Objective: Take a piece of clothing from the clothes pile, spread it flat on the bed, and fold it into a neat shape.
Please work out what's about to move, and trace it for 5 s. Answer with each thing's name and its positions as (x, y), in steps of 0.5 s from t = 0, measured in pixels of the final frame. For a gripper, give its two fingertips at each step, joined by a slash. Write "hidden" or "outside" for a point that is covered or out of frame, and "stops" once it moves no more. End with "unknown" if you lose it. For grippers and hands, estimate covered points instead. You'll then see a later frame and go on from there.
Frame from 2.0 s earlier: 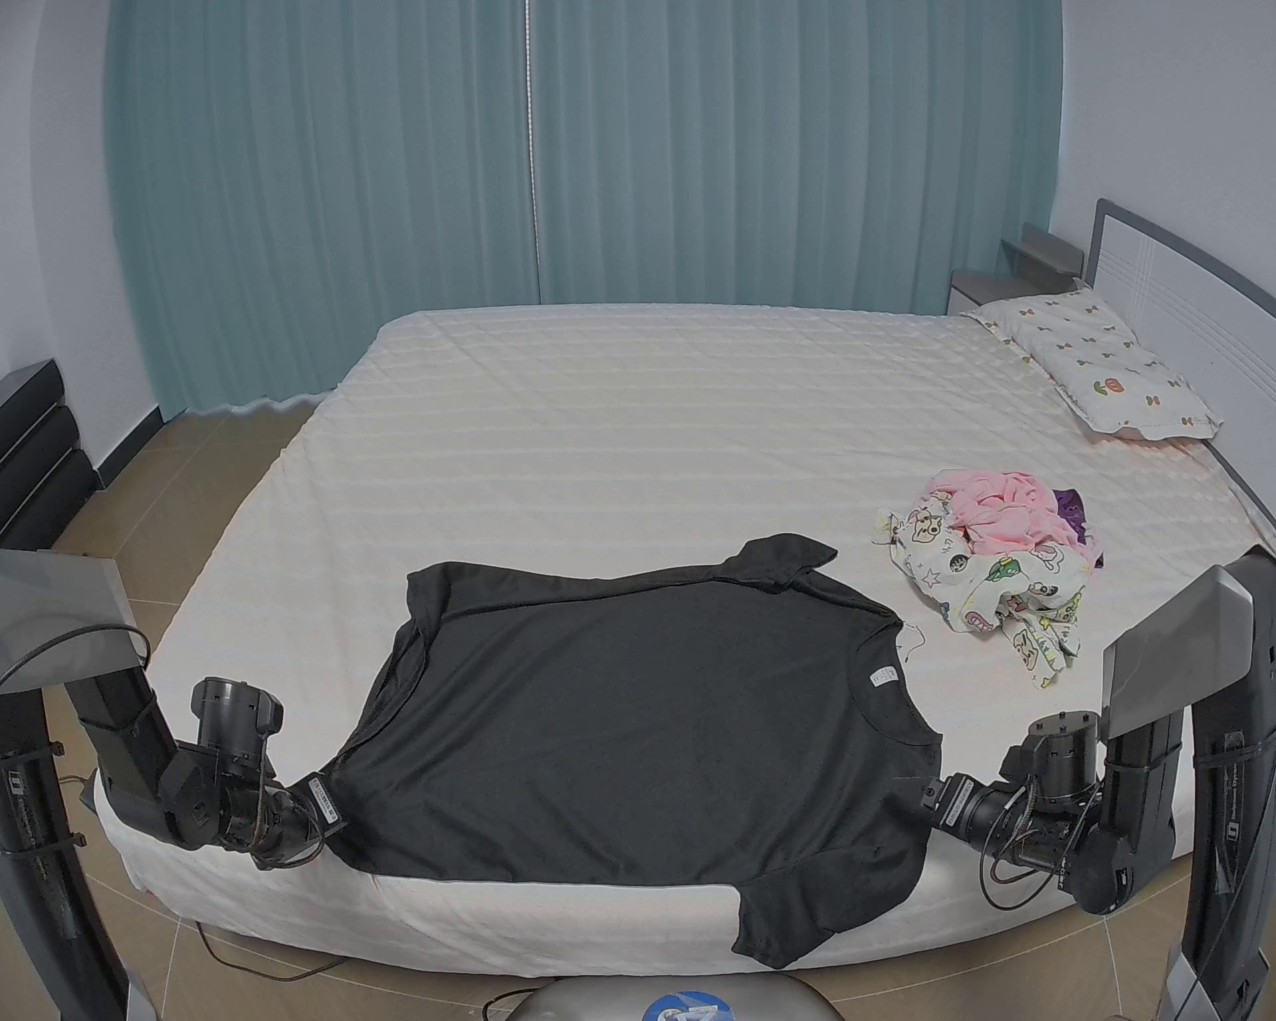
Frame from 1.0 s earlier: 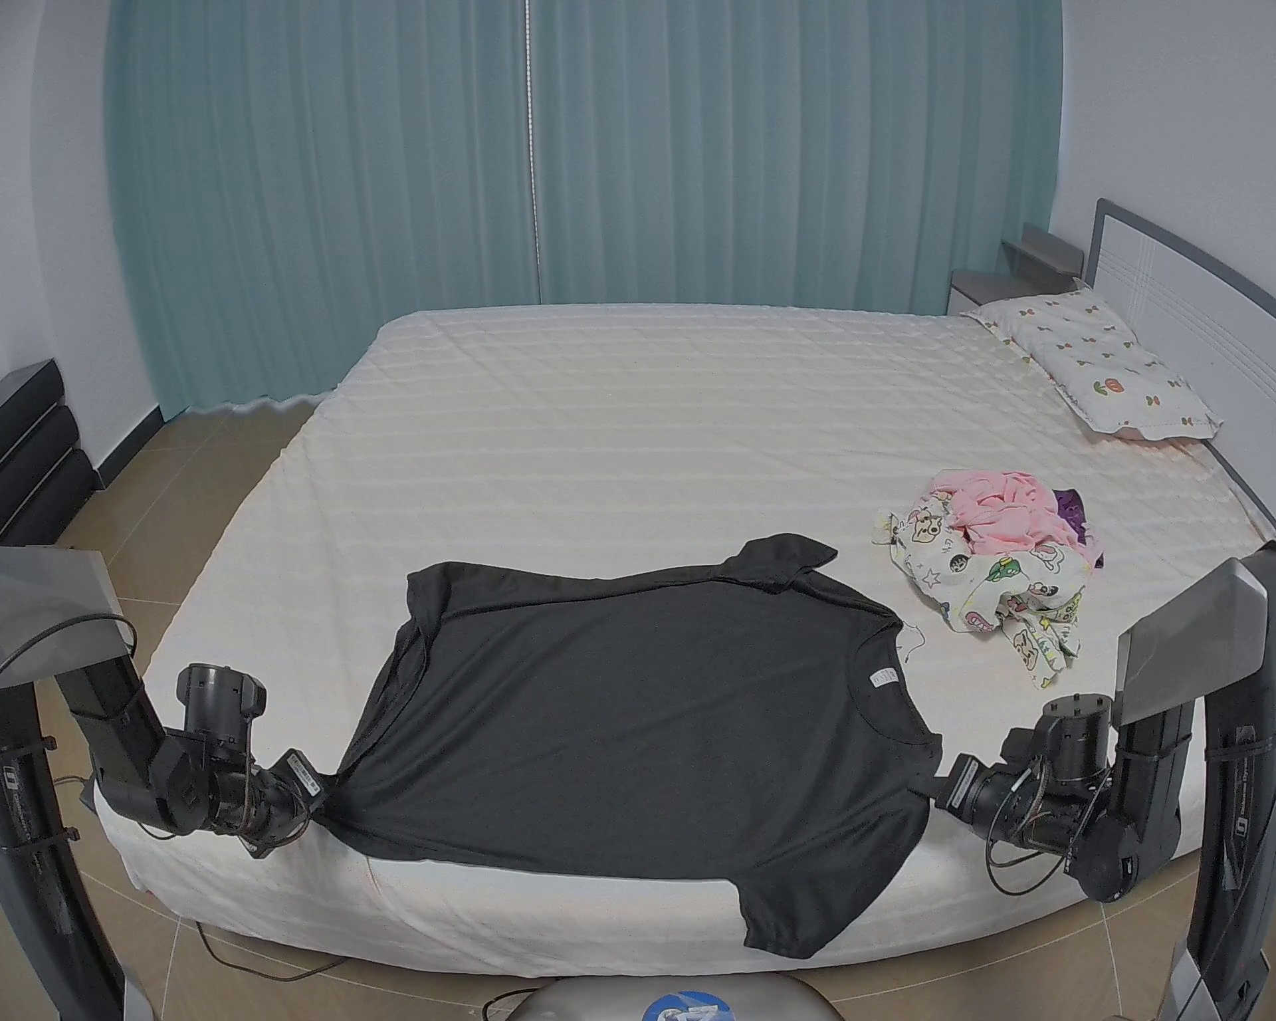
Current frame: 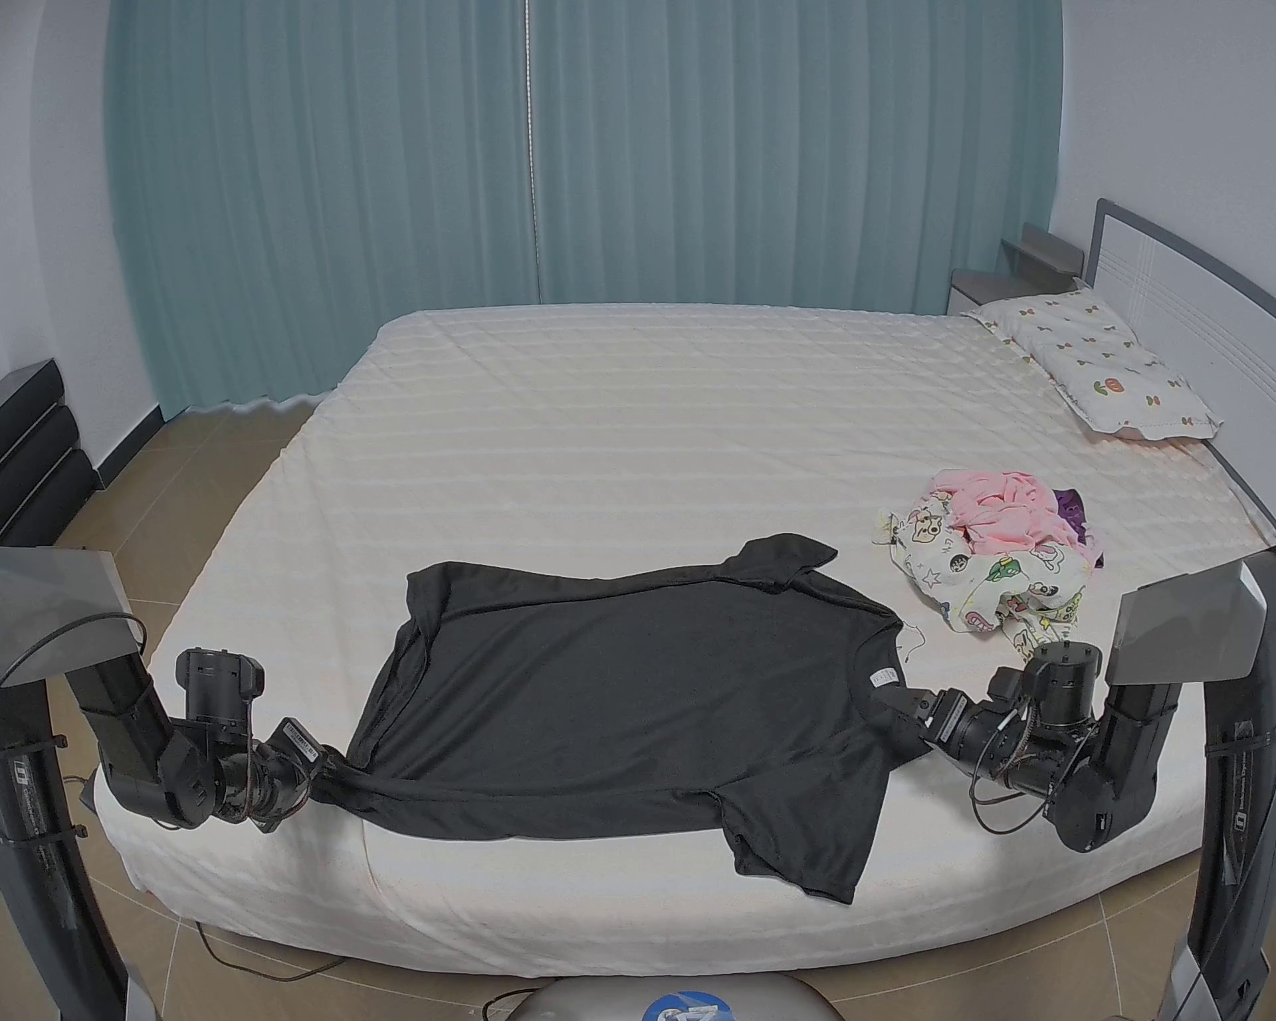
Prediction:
black T-shirt: (646, 710) (646, 710) (648, 711) (653, 721) (655, 735) (650, 740) (651, 748) (651, 770) (667, 780) (689, 782) (696, 784)
robot's left gripper: (318, 774)/(321, 770) (319, 776)/(322, 772) (319, 777)/(322, 773) (323, 811)/(326, 807) (330, 865)/(335, 863) (298, 872)/(369, 833) (291, 823)/(351, 768) (293, 819)/(352, 763) (294, 824)/(352, 769) (313, 758)/(361, 687) (362, 634)/(408, 566)
robot's right gripper: (881, 697)/(925, 734) (835, 771)/(887, 795) (867, 798)/(870, 799) (936, 836)/(939, 836) (953, 863)/(956, 863) (927, 827)/(982, 842) (907, 755)/(945, 804) (899, 770)/(938, 817) stops

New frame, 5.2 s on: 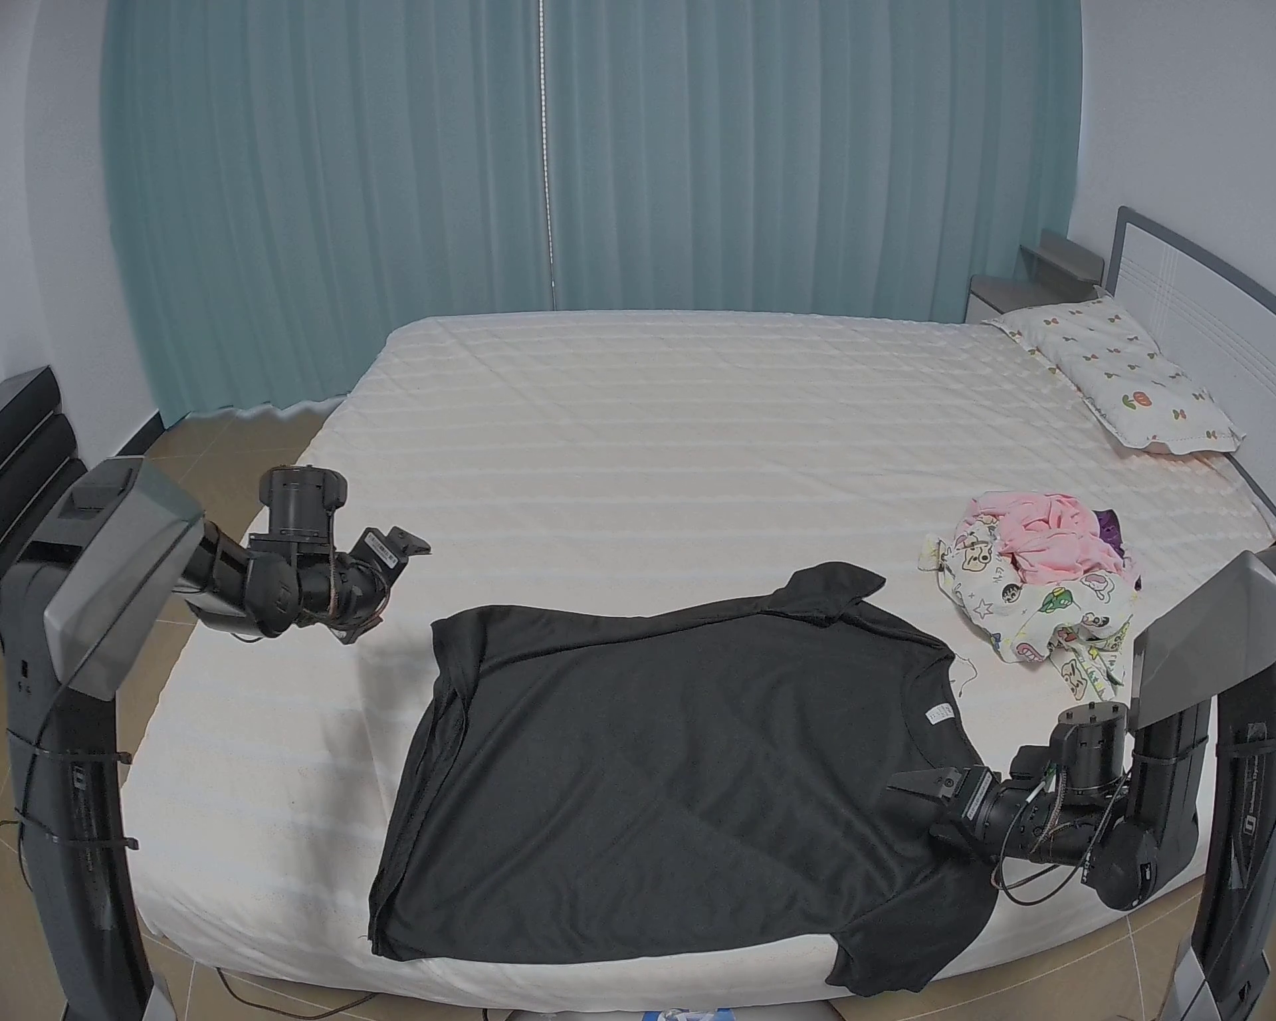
robot's left gripper: (391, 616)/(438, 551) (433, 646)/(481, 587) (450, 629)/(466, 610) (443, 599)/(445, 596) (433, 591)/(436, 588) (398, 617)/(451, 571) (412, 628)/(464, 582) (428, 608)/(431, 606) (415, 607)/(418, 604) (390, 627)/(434, 578) (369, 621)/(407, 558)

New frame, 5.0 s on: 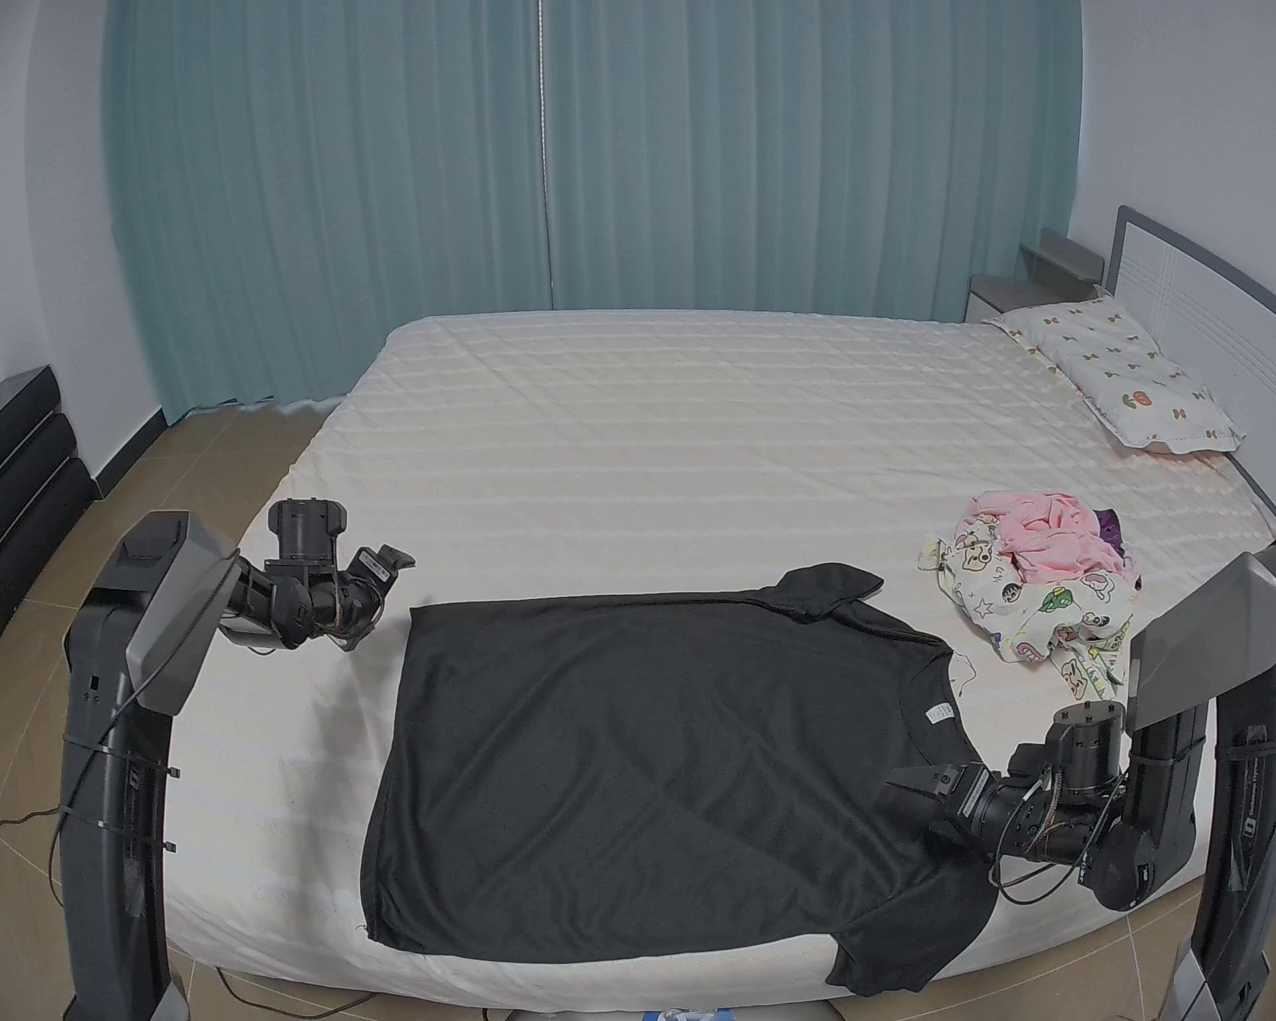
robot's left gripper: (369, 621)/(407, 558) (350, 663)/(388, 590) (345, 706)/(380, 627) (344, 719)/(378, 638) (345, 725)/(379, 645) (345, 730)/(379, 651) (345, 732)/(380, 653) (348, 737)/(383, 658) stops
robot's right gripper: (895, 766)/(936, 814) (890, 660)/(929, 721) (822, 548)/(870, 614) (804, 583)/(854, 638) (793, 565)/(840, 620) (800, 468)/(840, 521) (828, 501)/(874, 547) (866, 535)/(912, 575) (885, 573)/(888, 575) (912, 576)/(914, 578) (893, 550)/(940, 585)

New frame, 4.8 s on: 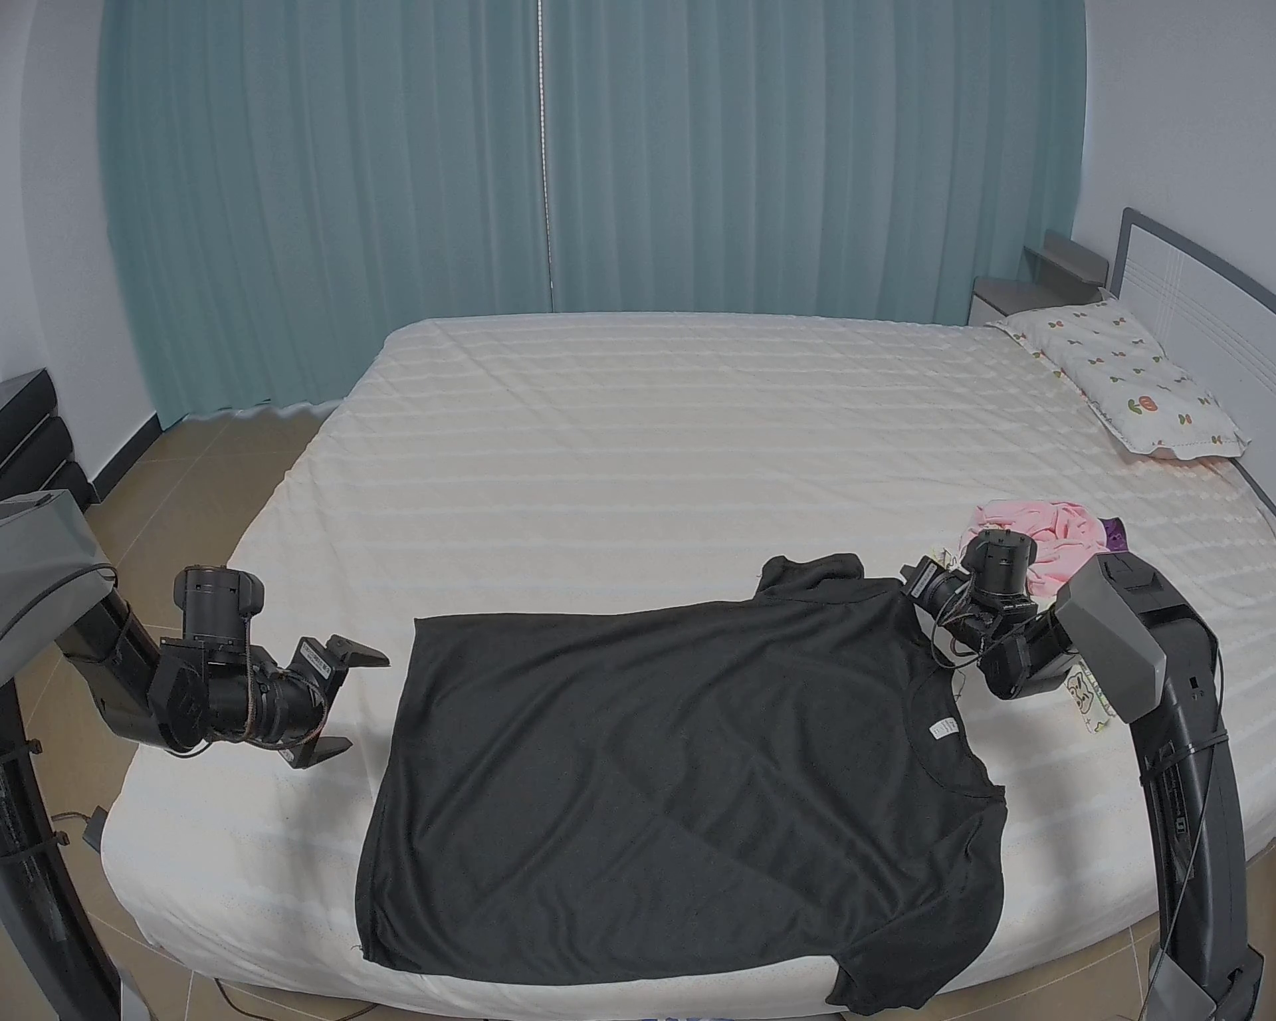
black T-shirt: (684, 786) (684, 786) (684, 734) (684, 701) (684, 698) (684, 698) (685, 698) (687, 698) (684, 698) (682, 688) (681, 678)
robot's left gripper: (350, 740)/(386, 661) (353, 742)/(390, 663) (348, 789)/(399, 726) (358, 842)/(428, 802) (377, 839)/(448, 801) (400, 832)/(404, 830) (411, 821)/(415, 818) (420, 812)/(423, 809) (417, 805)/(420, 802) stops
robot's right gripper: (906, 559)/(923, 571) (905, 579)/(955, 617) (935, 658)/(981, 706) (941, 702)/(981, 756) (939, 702)/(980, 756) (939, 704)/(980, 758) (938, 740)/(987, 780) (935, 747)/(985, 780) (953, 712)/(956, 714) (919, 637)/(954, 661) (949, 676)/(992, 709)

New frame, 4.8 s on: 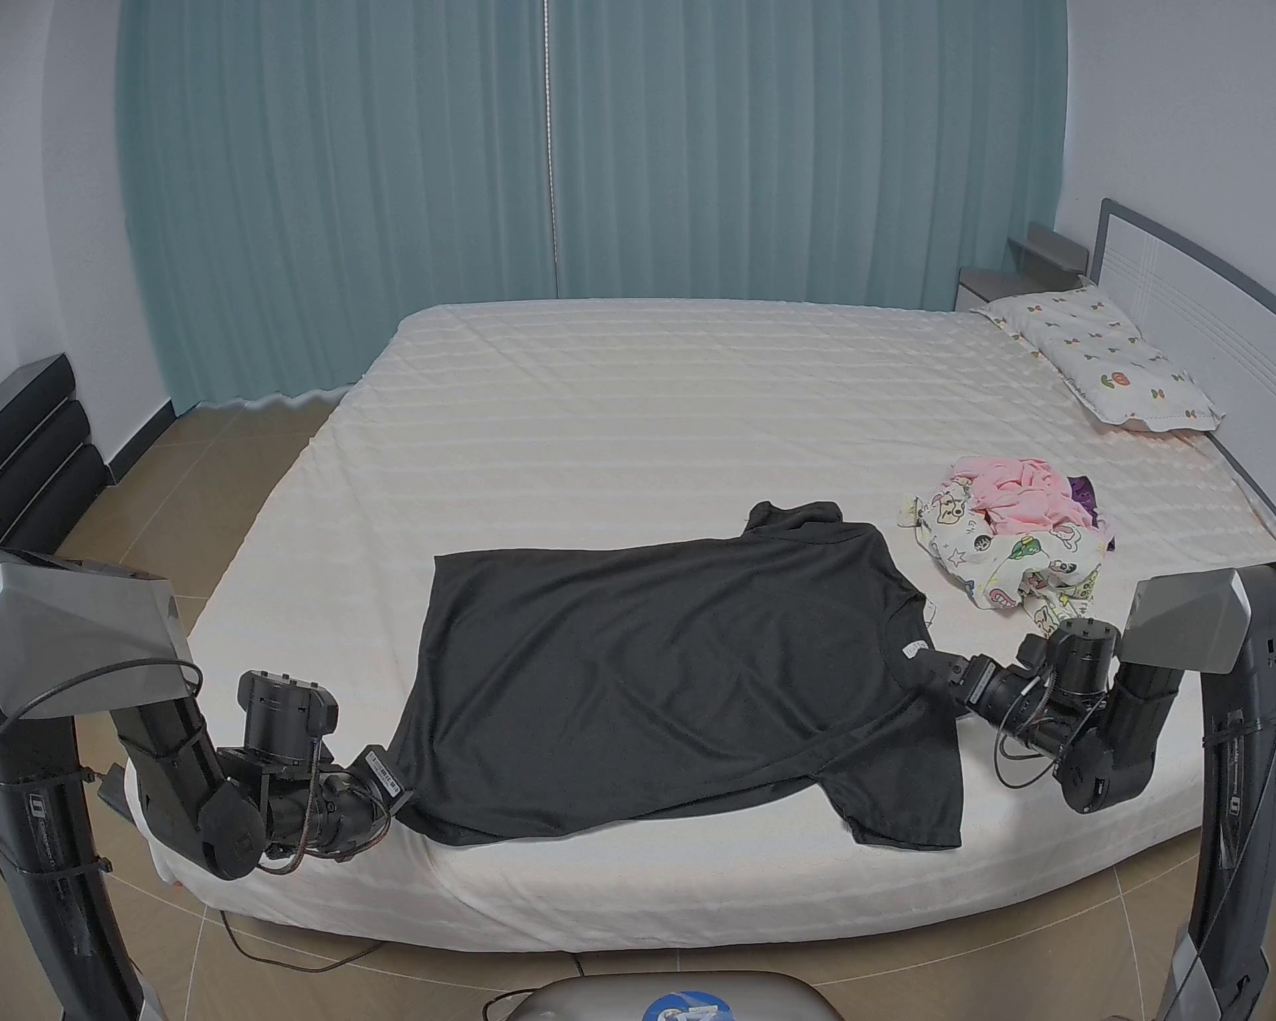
black T-shirt: (680, 678) (682, 678) (682, 678) (682, 678) (682, 678) (683, 676) (692, 674) (697, 684) (699, 697) (700, 722) (696, 754)
robot's left gripper: (415, 799)/(418, 795) (415, 798)/(418, 795) (413, 795)/(417, 792) (413, 795)/(416, 792) (413, 795)/(416, 792) (408, 785)/(411, 782) (372, 754)/(375, 750) (363, 779)/(366, 775) (355, 802)/(359, 799) (344, 841)/(348, 838) (329, 886)/(334, 885)
robot's right gripper: (930, 654)/(973, 686) (959, 729)/(1004, 758) (936, 763)/(984, 782) (924, 712)/(971, 733) (942, 710)/(944, 711) (969, 715)/(971, 716) (997, 739)/(999, 740) (1017, 769)/(1019, 770) (1029, 784)/(1031, 785) (1021, 828)/(1022, 828) (1020, 864)/(1022, 864)

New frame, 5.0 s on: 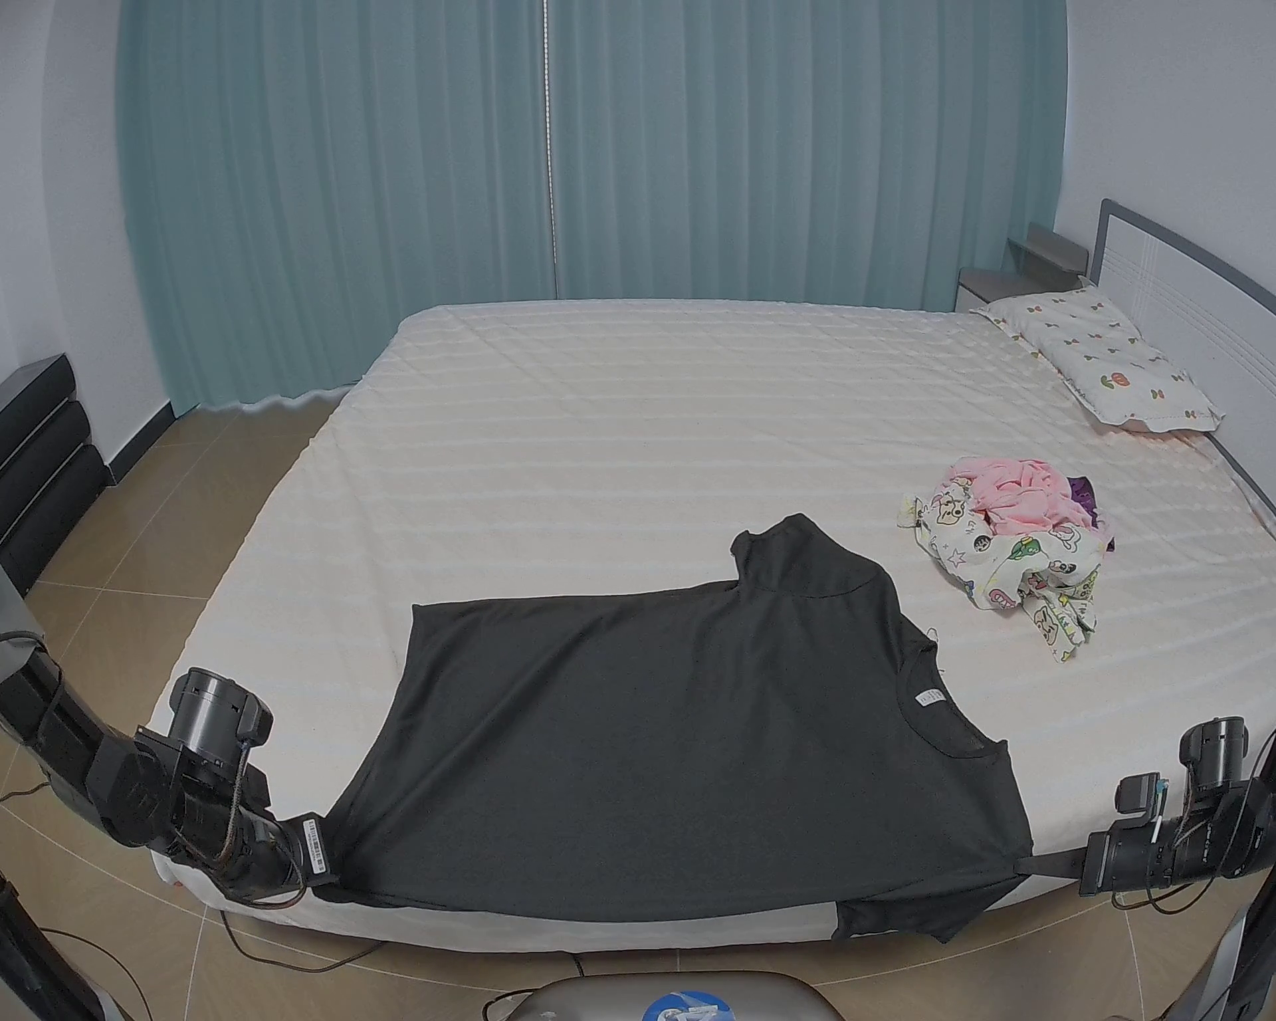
black T-shirt: (696, 754) (692, 758) (689, 739) (686, 720) (685, 717) (684, 716) (684, 716) (684, 716) (684, 740) (686, 772) (686, 772)
robot's left gripper: (329, 886)/(334, 885) (335, 861)/(340, 860) (343, 786)/(348, 783) (365, 752)/(369, 748) (384, 725)/(387, 721) (392, 718)/(396, 715) (367, 748)/(425, 685) (354, 767)/(405, 695) (349, 768)/(395, 690) (350, 806)/(410, 743) (387, 788)/(392, 784)
robot's right gripper: (1020, 864)/(1022, 864) (1007, 832)/(1009, 831) (990, 755)/(992, 755) (982, 716)/(984, 717) (969, 698)/(971, 698) (948, 692)/(950, 693) (926, 660)/(955, 691) (948, 643)/(977, 701) (947, 656)/(966, 722) (936, 682)/(958, 745) (933, 702)/(963, 756)

